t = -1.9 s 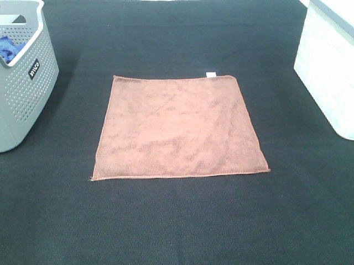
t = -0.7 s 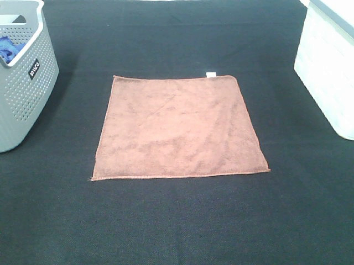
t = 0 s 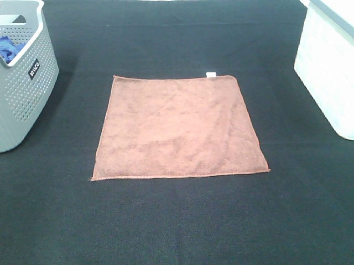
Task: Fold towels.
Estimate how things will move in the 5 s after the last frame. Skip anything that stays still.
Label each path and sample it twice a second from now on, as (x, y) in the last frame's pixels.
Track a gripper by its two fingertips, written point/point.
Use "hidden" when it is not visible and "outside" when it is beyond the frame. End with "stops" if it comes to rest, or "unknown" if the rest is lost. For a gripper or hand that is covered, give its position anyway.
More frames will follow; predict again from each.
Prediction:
left gripper: outside outside outside outside outside outside (28, 160)/(10, 176) (72, 158)/(42, 176) (90, 154)/(63, 171) (98, 150)/(73, 168) (131, 140)/(106, 157)
right gripper: outside outside outside outside outside outside (313, 145)/(345, 156) (277, 141)/(314, 153) (258, 137)/(286, 153) (253, 137)/(279, 152) (230, 137)/(258, 152)

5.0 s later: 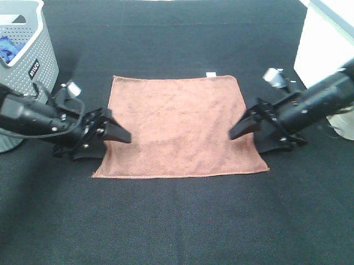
salmon orange towel: (178, 129) (179, 129) (177, 136) (174, 149) (171, 124) (171, 111) (172, 111) (173, 111) (173, 110) (173, 110) (162, 108)
left gripper: (131, 140)/(106, 157) (127, 152)/(124, 156) (112, 162)/(110, 165) (98, 174)/(96, 177) (98, 125)/(96, 128) (104, 94)/(102, 97) (117, 95)/(109, 99) (115, 100)/(88, 104) (114, 103)/(93, 107) (114, 107)/(105, 109) (98, 91)/(95, 94)
right gripper: (230, 137)/(258, 152) (234, 147)/(238, 151) (241, 153)/(243, 156) (248, 168)/(250, 172) (242, 112)/(244, 114) (230, 89)/(232, 92) (230, 95)/(236, 98) (235, 95)/(266, 101) (236, 95)/(273, 102) stops

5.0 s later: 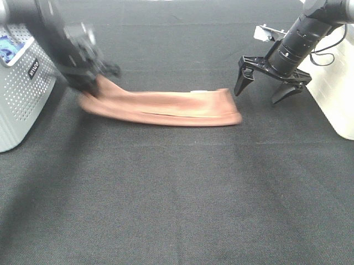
salmon orange towel: (162, 108) (143, 99) (169, 108) (170, 108) (170, 109) stops
left gripper: (98, 91)/(95, 94) (106, 54)/(102, 56) (181, 81)/(178, 82) (199, 80)/(182, 84) (189, 49)/(155, 58) (128, 6)/(95, 17) (128, 8)/(95, 19) outside outside outside outside
right gripper: (236, 96)/(273, 103) (233, 93)/(270, 103) (232, 93)/(268, 103) (224, 87)/(259, 101) (209, 81)/(239, 99) (155, 70)/(180, 92) (180, 79)/(203, 101) (203, 60)/(234, 75) (226, 30)/(268, 37) outside outside

